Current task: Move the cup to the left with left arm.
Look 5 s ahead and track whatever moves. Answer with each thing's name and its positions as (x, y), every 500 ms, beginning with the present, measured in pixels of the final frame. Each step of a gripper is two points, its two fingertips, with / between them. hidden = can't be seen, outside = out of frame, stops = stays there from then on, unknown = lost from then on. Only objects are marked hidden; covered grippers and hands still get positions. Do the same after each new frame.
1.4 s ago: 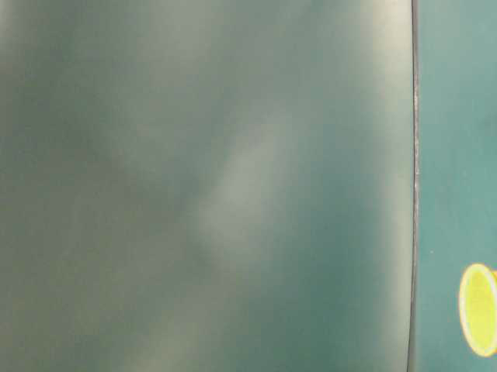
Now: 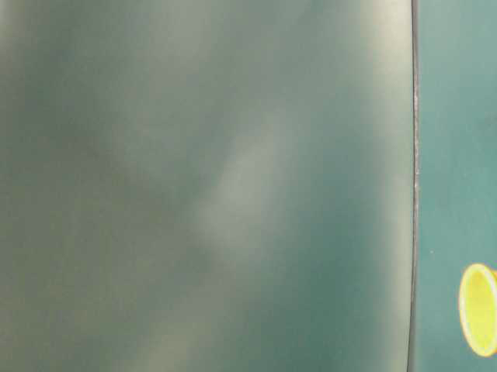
yellow cup: (485, 310) (485, 310) (485, 310) (485, 307) (485, 304) (483, 295) (474, 299) (468, 330) (467, 369) hidden hidden
black robot gripper: outside outside (477, 349)/(495, 370) (480, 324)/(495, 352) (483, 301)/(495, 332) (486, 293)/(495, 321) (472, 299)/(495, 321) (464, 303)/(495, 322) outside outside outside

